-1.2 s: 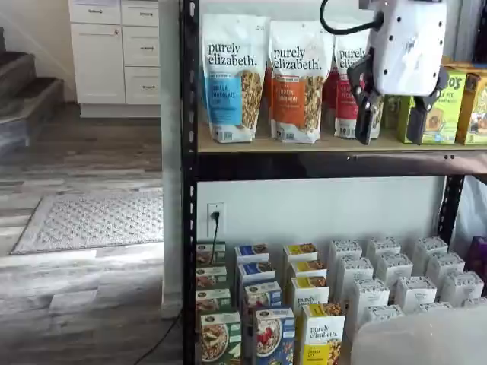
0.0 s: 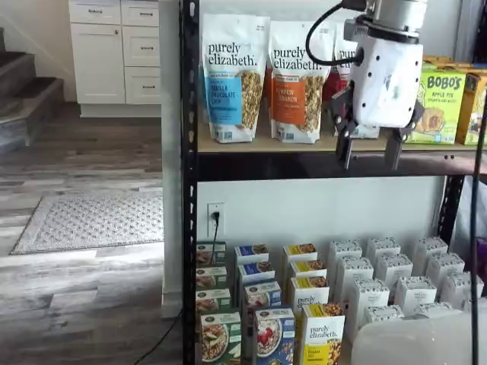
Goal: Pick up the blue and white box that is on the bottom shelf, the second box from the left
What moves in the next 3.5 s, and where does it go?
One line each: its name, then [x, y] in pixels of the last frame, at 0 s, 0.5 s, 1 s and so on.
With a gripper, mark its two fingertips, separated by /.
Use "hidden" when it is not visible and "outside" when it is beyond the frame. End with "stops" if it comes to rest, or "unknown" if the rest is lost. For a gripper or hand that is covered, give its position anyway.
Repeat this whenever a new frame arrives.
robot gripper: [345, 169]/[393, 169] [335, 196]/[382, 196] [325, 224]/[370, 223] [318, 245]/[361, 244] [311, 261]/[353, 260] [304, 275]/[344, 273] [297, 287]/[337, 287] [292, 298]/[331, 298]

